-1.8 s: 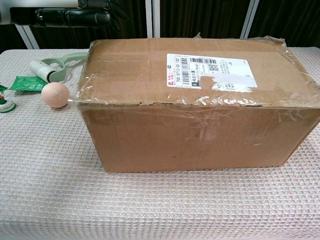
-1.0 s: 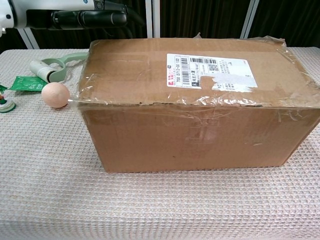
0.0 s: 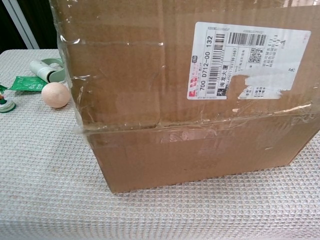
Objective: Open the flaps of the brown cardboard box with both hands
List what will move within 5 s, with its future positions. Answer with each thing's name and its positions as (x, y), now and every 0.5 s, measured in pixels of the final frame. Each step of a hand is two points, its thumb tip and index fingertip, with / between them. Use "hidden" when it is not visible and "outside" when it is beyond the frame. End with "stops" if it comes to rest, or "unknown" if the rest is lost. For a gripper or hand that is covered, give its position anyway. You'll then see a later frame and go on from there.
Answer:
brown cardboard box: (198, 101) (198, 115) (198, 123) (198, 125) (198, 125) (198, 123) (198, 112) stops
right robot hand: outside outside outside outside (276, 98)/(233, 34) (252, 80)/(214, 20) outside outside (222, 2)/(202, 0) (220, 25)/(196, 41) (221, 37)/(198, 59)

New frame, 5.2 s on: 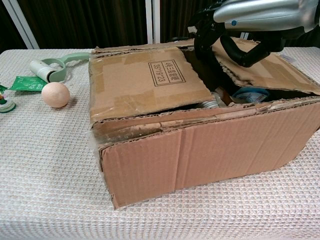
brown cardboard box: (198, 114) (202, 113) (204, 111) (204, 111) (204, 111) (202, 113) (202, 113) (202, 113) (202, 112) (200, 111) (198, 110)
right robot hand: (223, 37)/(201, 58) (249, 5)/(239, 30) outside outside outside outside (255, 58)/(240, 0) (211, 83)/(165, 19) (197, 70)/(152, 7) (168, 40)/(140, 0) (106, 21)/(90, 0)

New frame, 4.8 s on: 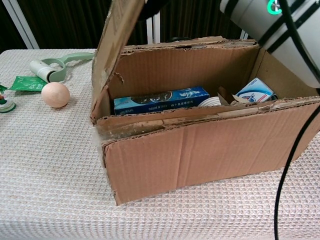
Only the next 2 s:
right robot hand: (132, 20)/(113, 0) (68, 22)/(55, 0) (126, 7)/(112, 0) outside outside

